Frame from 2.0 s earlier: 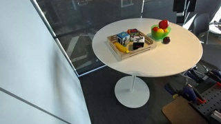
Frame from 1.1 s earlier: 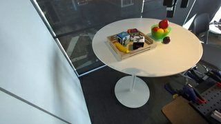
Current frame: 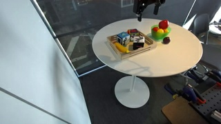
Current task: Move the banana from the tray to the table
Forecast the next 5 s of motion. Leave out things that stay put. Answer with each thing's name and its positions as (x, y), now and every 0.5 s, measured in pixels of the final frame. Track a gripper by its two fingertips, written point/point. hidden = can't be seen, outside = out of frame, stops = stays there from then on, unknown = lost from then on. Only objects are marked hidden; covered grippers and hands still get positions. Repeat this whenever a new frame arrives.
gripper: (155, 14)/(140, 21) (149, 18)/(135, 23) (148, 20)/(135, 25) (148, 21)/(135, 26) (147, 28)/(135, 33) (142, 33)/(131, 38) (137, 37)/(127, 42) (135, 40)/(125, 44) (134, 42)/(124, 47) (133, 43)/(123, 48) (131, 42)/(122, 47)

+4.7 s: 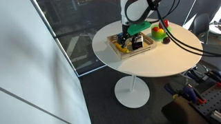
yellow banana: (121, 48) (121, 48) (121, 48) (122, 48) (122, 48) (122, 48) (122, 48) (123, 46) (123, 44) (123, 42) (124, 39)
gripper: (132, 43)/(123, 47) (131, 42)/(121, 46) (130, 41)/(120, 46) (130, 44)/(121, 48) (131, 44)/(122, 49) (131, 45)/(122, 49) (129, 46)/(120, 50) (127, 49)/(123, 51) (127, 47)/(123, 49) (126, 43)/(122, 46) (128, 40)/(123, 42)

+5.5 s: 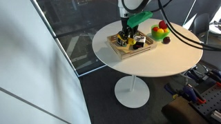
yellow banana: (127, 40) (135, 42) (139, 44) (143, 46) (147, 48) (151, 49) (154, 48) (155, 48) (156, 47) (155, 48) (155, 49)
gripper: (132, 40)/(127, 43) (139, 43)/(135, 46) (145, 45)/(140, 48) (149, 49)/(145, 52) (152, 49)/(148, 52) (156, 49)/(153, 52) (157, 47)/(156, 52) (157, 47)/(157, 51) (157, 46)/(157, 50) (157, 47)/(157, 51) (155, 47)/(156, 51)

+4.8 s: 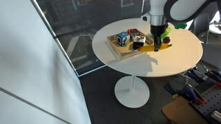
yellow banana: (155, 48) (154, 50) (156, 54) (156, 55) (157, 57) stops
gripper: (156, 47)/(156, 51) (154, 48)/(155, 52) (152, 47)/(155, 54) (152, 46)/(156, 55) (154, 45)/(157, 54) (156, 45)/(156, 53) (160, 44)/(156, 53) (162, 43)/(155, 50) (167, 38)/(158, 45) (174, 33)/(164, 40) (177, 28)/(167, 36)

